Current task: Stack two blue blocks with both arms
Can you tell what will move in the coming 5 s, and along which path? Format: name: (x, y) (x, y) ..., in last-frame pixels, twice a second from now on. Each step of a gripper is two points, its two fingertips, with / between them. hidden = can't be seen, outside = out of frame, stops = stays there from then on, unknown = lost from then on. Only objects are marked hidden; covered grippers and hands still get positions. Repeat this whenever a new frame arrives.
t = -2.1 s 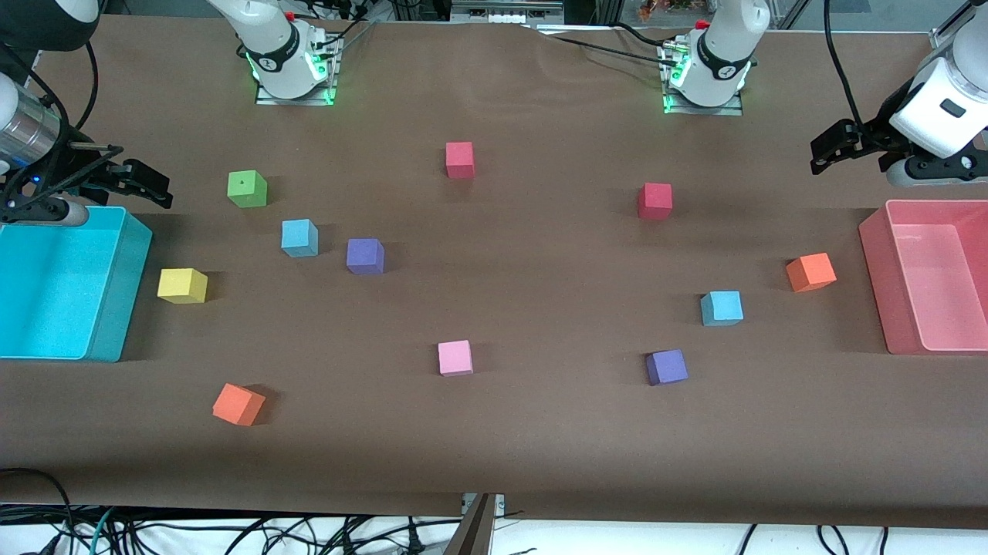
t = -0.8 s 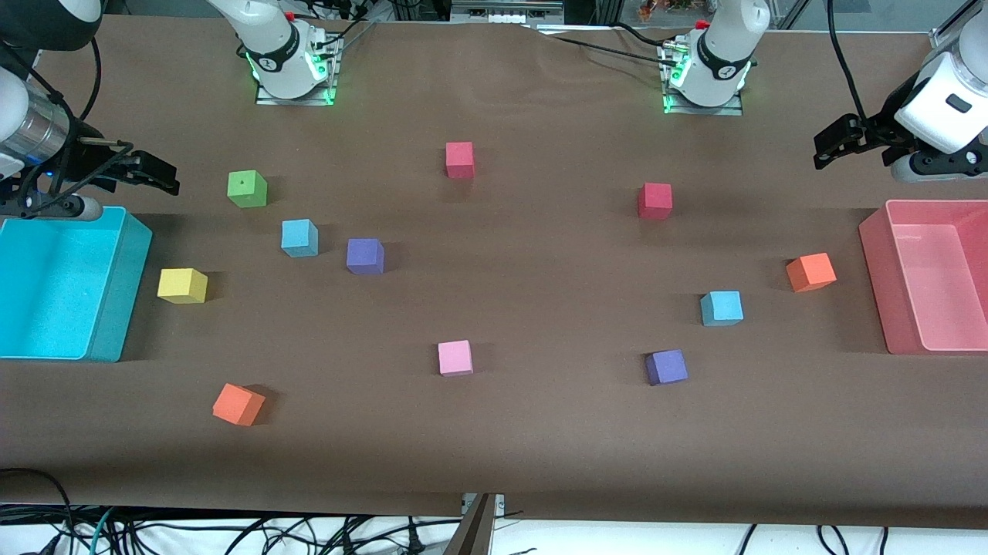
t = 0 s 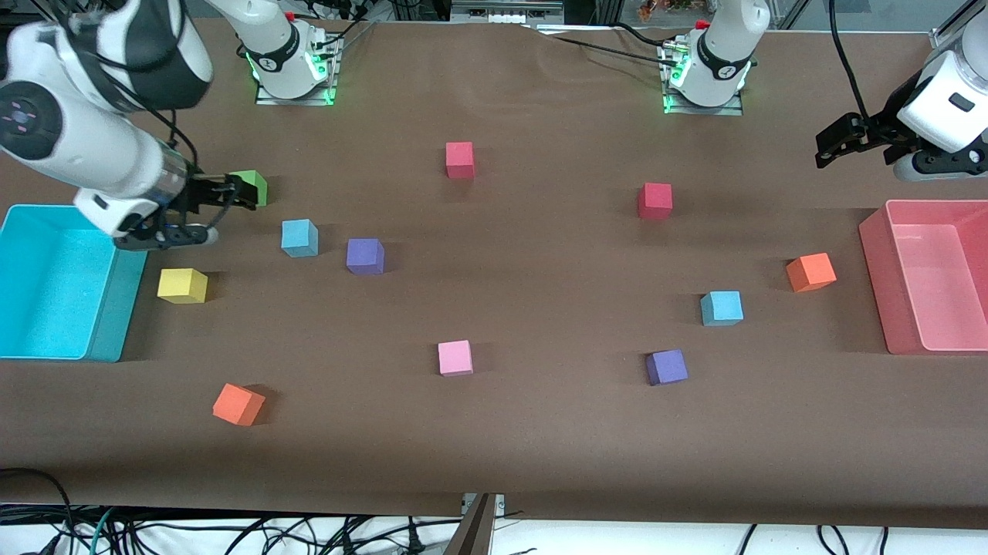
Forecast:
light blue block: (299, 237) (299, 237) (300, 238) (301, 241) (351, 249) (416, 258) (462, 272) (473, 269) stops
robot's left gripper: (820, 161)/(883, 157) (820, 161)/(883, 157) (820, 161)/(883, 157) (819, 162)/(882, 158) (819, 162)/(881, 158) (818, 162)/(881, 159) (818, 163)/(880, 159) (817, 163)/(878, 160) (806, 189)/(866, 186) (759, 262)/(808, 259) (718, 293)/(760, 291)
robot's right gripper: (199, 209)/(251, 206) (255, 234)/(297, 231) (274, 240)/(313, 236) (290, 238)/(313, 236) (282, 235)/(306, 233) (397, 239)/(421, 239) (457, 256)/(480, 257) (459, 258)/(481, 259) (446, 262)/(488, 262) (366, 243)/(413, 237) (370, 242)/(411, 224)

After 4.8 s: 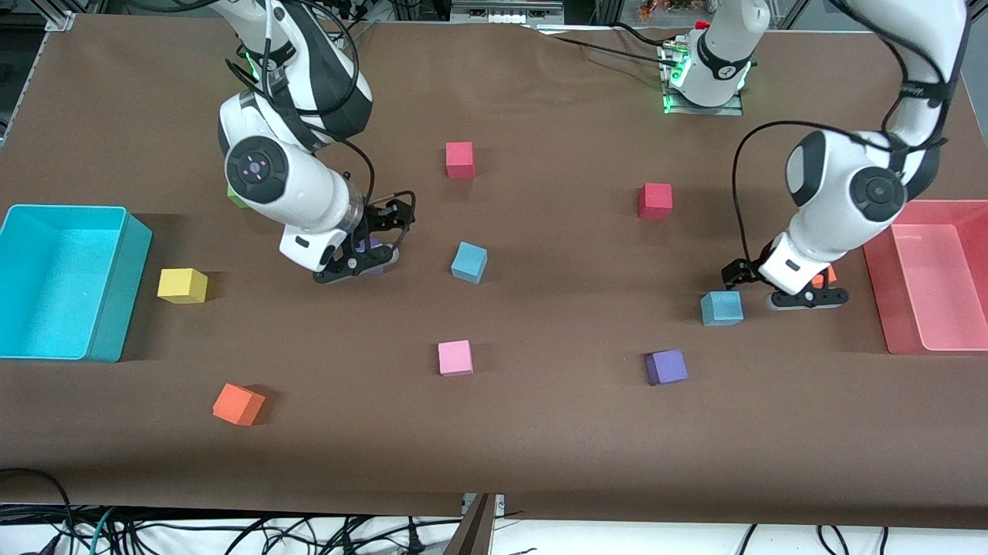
light blue block: (721, 308) (721, 308) (721, 307) (721, 304) (659, 292) (579, 278) (499, 263) (474, 257) stops
robot's left gripper: (729, 286)/(772, 283) (702, 298)/(742, 297) (702, 301)/(727, 300) (715, 298)/(742, 297) (602, 264)/(629, 264) (488, 244)/(514, 248) (470, 246)/(493, 252) (462, 240)/(485, 247) (462, 238)/(484, 245) (461, 237)/(486, 245) (452, 236)/(492, 248)
robot's right gripper: (358, 242)/(403, 227) (386, 237)/(419, 212) (413, 261)/(434, 226) (427, 263)/(448, 229) (430, 263)/(447, 227) (429, 262)/(446, 225) (433, 259)/(448, 223) (442, 262)/(456, 226) stops

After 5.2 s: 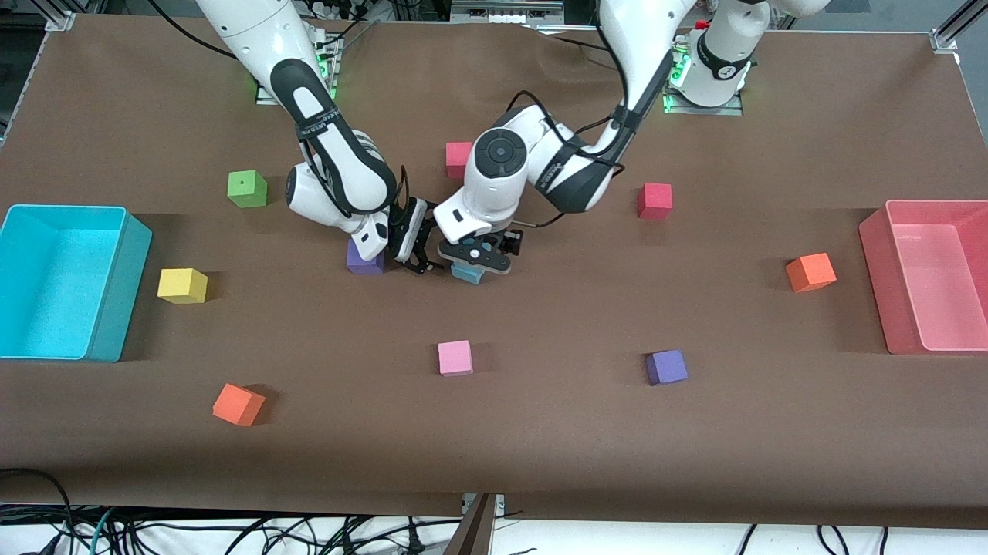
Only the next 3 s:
robot's left gripper: (458, 240)/(500, 252) (585, 253)/(637, 254) (773, 214)/(829, 210) (808, 199)/(867, 193) (811, 194)/(871, 188) (814, 191)/(874, 185) (830, 189)/(892, 186)
robot's right gripper: (441, 265)/(454, 228) (427, 256)/(439, 218) (396, 234)/(405, 193) (300, 214)/(314, 172) (182, 219)/(227, 189) (111, 223)/(168, 208) (114, 211)/(169, 215)

